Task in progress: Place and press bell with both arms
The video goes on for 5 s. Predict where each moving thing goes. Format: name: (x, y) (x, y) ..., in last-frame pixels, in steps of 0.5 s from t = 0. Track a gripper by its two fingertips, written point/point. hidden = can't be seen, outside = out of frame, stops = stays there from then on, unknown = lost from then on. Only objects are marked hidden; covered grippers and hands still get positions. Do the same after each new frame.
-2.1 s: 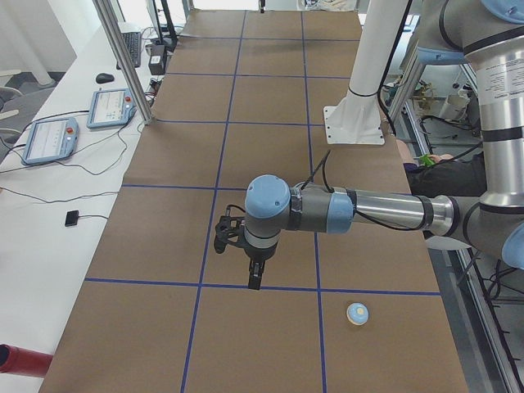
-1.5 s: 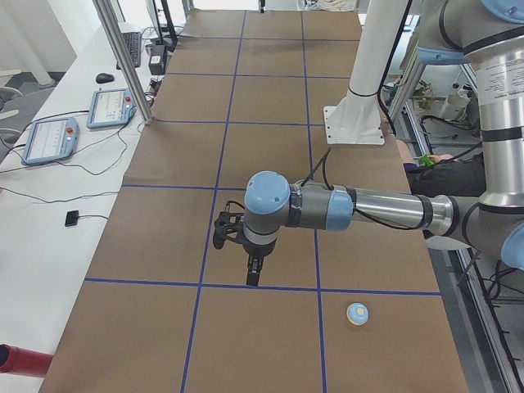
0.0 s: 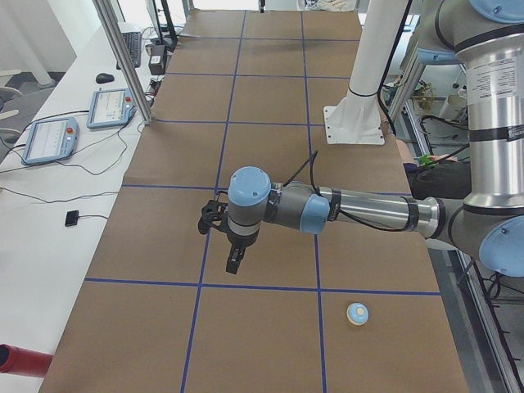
robot's left gripper: (234, 269)/(244, 242) (267, 284)/(274, 257) (300, 307)/(305, 281) (330, 321)/(333, 294) (350, 326)/(352, 298) (355, 325)/(357, 297) (358, 324)/(359, 297) (359, 327)/(360, 299) stops

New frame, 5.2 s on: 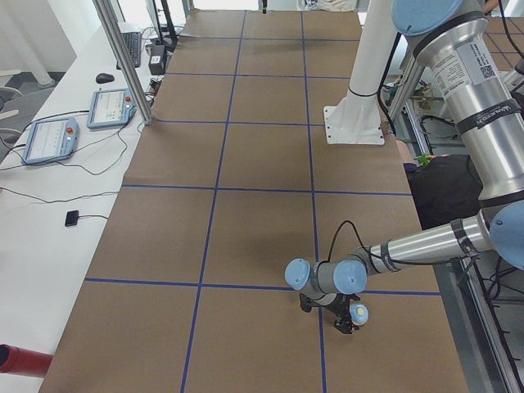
small blue bell: (358, 314) (356, 304) (353, 294) (349, 284) (300, 256) (256, 208) (235, 167) (228, 140) (229, 128) (231, 126) (233, 123)
robot's left gripper: (357, 328)/(358, 302) (357, 324)/(359, 305) (357, 317)/(360, 298) (347, 294)/(351, 276) (297, 265)/(301, 248) (253, 215)/(257, 201) (230, 168)/(233, 156) (225, 144)/(226, 135) (229, 132)/(229, 124) (234, 126)/(234, 117) (238, 124)/(237, 115)

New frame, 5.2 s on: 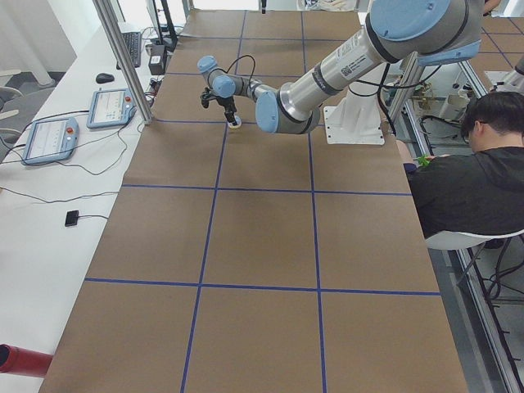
robot's left gripper: (236, 125)/(236, 114) (230, 120)/(230, 107) (212, 121)/(213, 106) (198, 161)/(204, 143) (193, 207)/(205, 187) (204, 271)/(218, 245) (231, 293)/(242, 263) stops
robot's right gripper: (264, 15)/(264, 9) (263, 14)/(262, 8) (258, 14)/(257, 8) (252, 18)/(250, 14) (248, 34)/(245, 29) (241, 47)/(239, 41) (240, 69)/(239, 61) (234, 100)/(235, 89) (232, 109)/(233, 104) (230, 111)/(230, 111) (229, 114)/(229, 114)

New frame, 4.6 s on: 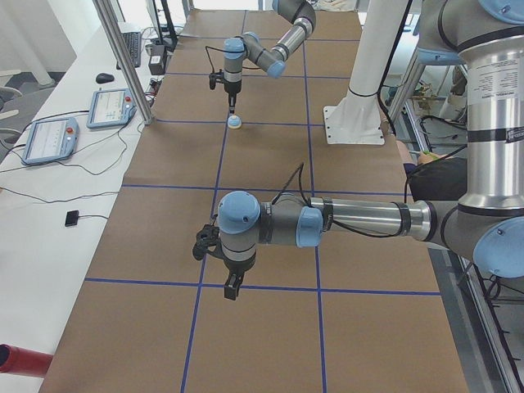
robot's left gripper: (235, 294)/(245, 264) (234, 293)/(245, 263) (234, 292)/(245, 263) (234, 292)/(245, 262) (234, 291)/(245, 262) (235, 292)/(246, 263) (233, 289)/(241, 259) (237, 284)/(244, 255) (241, 286)/(248, 257) stops
robot's right gripper: (230, 111)/(230, 111) (229, 114)/(229, 114) (231, 115)/(231, 115) (233, 117)/(233, 117) (231, 115)/(231, 115) (227, 106)/(227, 106) (224, 74)/(225, 67) (226, 32)/(225, 25) (242, 8)/(240, 2) (257, 4)/outside (259, 5)/outside

